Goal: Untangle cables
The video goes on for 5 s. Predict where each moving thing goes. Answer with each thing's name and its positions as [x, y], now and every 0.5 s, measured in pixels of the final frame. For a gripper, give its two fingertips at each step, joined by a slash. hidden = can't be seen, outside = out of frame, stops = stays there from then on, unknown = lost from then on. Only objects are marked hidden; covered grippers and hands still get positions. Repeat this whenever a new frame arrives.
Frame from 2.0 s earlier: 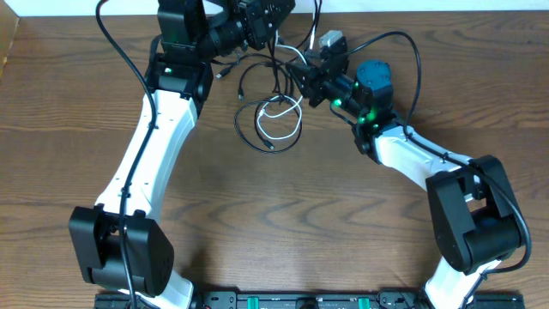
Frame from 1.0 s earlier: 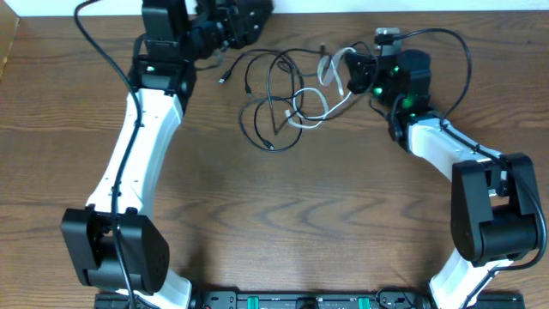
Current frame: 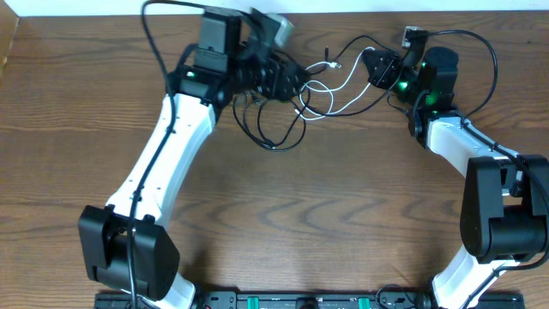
white cable: [333, 89] [333, 89] [333, 89] [333, 89] [333, 89] [333, 88] [337, 77] [338, 63] [344, 44] [352, 24] [369, 30]
short black cable: [316, 79] [316, 79] [316, 79] [316, 79] [310, 71] [302, 60] [285, 60] [270, 64] [260, 64] [250, 62] [227, 64]
robot's left gripper: [281, 59]/[309, 77] [318, 81]/[339, 115] [347, 101]/[362, 137] [360, 105]/[371, 135] [366, 115]/[366, 116] [333, 31]/[334, 32] [258, 48]/[260, 49] [211, 62]/[212, 63] [184, 65]/[185, 66] [182, 67]/[183, 67] [145, 77]/[147, 76]
robot's right gripper: [363, 53]/[363, 53] [363, 53]/[363, 53] [363, 53]/[363, 53] [363, 53]/[363, 53] [364, 54]/[364, 54] [364, 54]/[364, 54] [363, 38]/[363, 38] [374, 6]/[374, 6] outside outside outside

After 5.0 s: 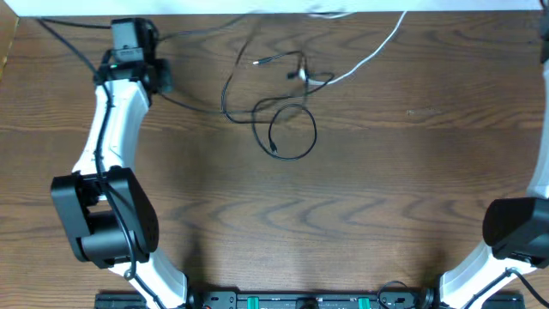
white cable: [369, 30] [523, 34] [474, 45] [500, 79] [526, 113] [537, 131] stops
short black cable: [227, 64] [227, 90] [227, 94] stops
robot's left gripper: [145, 77]/[147, 76] [125, 84]/[127, 84] [139, 82]/[154, 78] [144, 81]/[164, 77] [143, 84]/[166, 78] [143, 84]/[166, 78] [143, 84]/[166, 78] [144, 86]/[167, 80] [144, 89]/[167, 83] stops
robot's right gripper: outside outside outside outside outside outside outside [522, 66]/outside [424, 35]/[462, 42] [311, 38]/[336, 49] [267, 54]/[289, 68]

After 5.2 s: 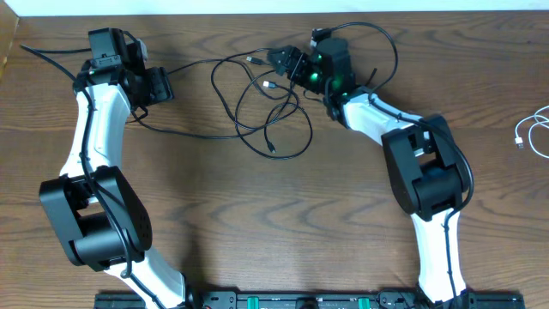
short black cable: [224, 95] [224, 95] [224, 95] [224, 95] [227, 89] [275, 74] [291, 73] [296, 76] [296, 76] [296, 76] [290, 78]
long black cable: [274, 106] [274, 106] [274, 106] [274, 106] [279, 97] [318, 75] [333, 72] [341, 74] stops
robot's left gripper: [145, 92]/[170, 86] [145, 92]/[170, 86] [145, 92]/[170, 86] [145, 93]/[170, 86] [145, 93]/[170, 86] [145, 93]/[170, 86] [153, 92]/[178, 87] [207, 75]/[234, 75] [220, 83]/[253, 86] [219, 81]/[252, 84] [215, 78]/[242, 82]
robot's right gripper: [272, 53]/[291, 65] [286, 50]/[302, 69] [267, 66]/[286, 85] [256, 73]/[256, 73] [259, 43]/[259, 43] outside outside outside outside outside outside

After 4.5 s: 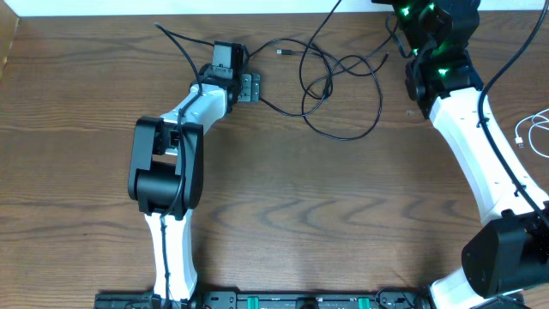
short black cable: [296, 76] [290, 78] [283, 81] [230, 82] [184, 97] [179, 105] [171, 118] [176, 118] [189, 113] [201, 109] [225, 106]
long black cable: [341, 73] [341, 73] [341, 72] [323, 76] [319, 81] [381, 88] [464, 101] [460, 99] [454, 98] [448, 97] [425, 88]
robot's left gripper: [219, 81]/[252, 84] [215, 78]/[242, 82] [213, 86]/[218, 87] [150, 100]/[152, 100] [107, 121]/[108, 121] [92, 130]/[94, 129] [87, 133]/[89, 133] [97, 128]/[99, 127] [128, 110]/[131, 110] [123, 108]/[155, 101] [175, 94]/[207, 93]

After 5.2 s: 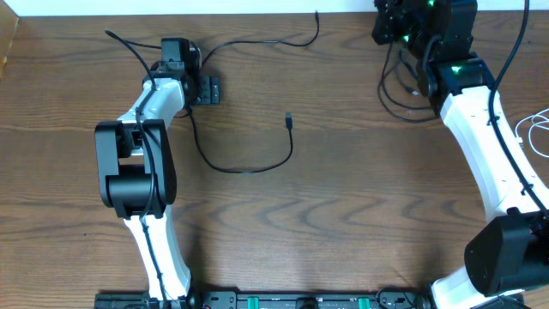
long black cable: [412, 82] [405, 86] [416, 86] [430, 89] [431, 96] stops
robot's right gripper: outside [379, 24]/[379, 24] [411, 43]/[411, 43] [405, 82]/[405, 82] [406, 93]/[434, 95] [397, 108]/[436, 111] [406, 91]/[449, 94] [373, 110]/[412, 109] [365, 134]/[402, 132] [359, 138]/[399, 143] [337, 136]/[375, 142]

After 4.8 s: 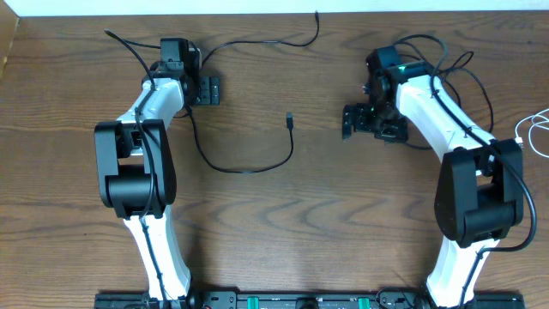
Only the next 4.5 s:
long black cable: [431, 96] [431, 96] [432, 96] [432, 95] [432, 95] [435, 92] [450, 79] [466, 65] [472, 60] [472, 60]
robot's right gripper: [343, 134]/[381, 140] [340, 133]/[378, 145] [334, 134]/[370, 150] [338, 144]/[370, 165] [352, 128]/[381, 151] [392, 112]/[419, 138] [440, 89]/[461, 119] [507, 101]/[519, 133] [497, 96]/[517, 127] [415, 72]/[446, 89]

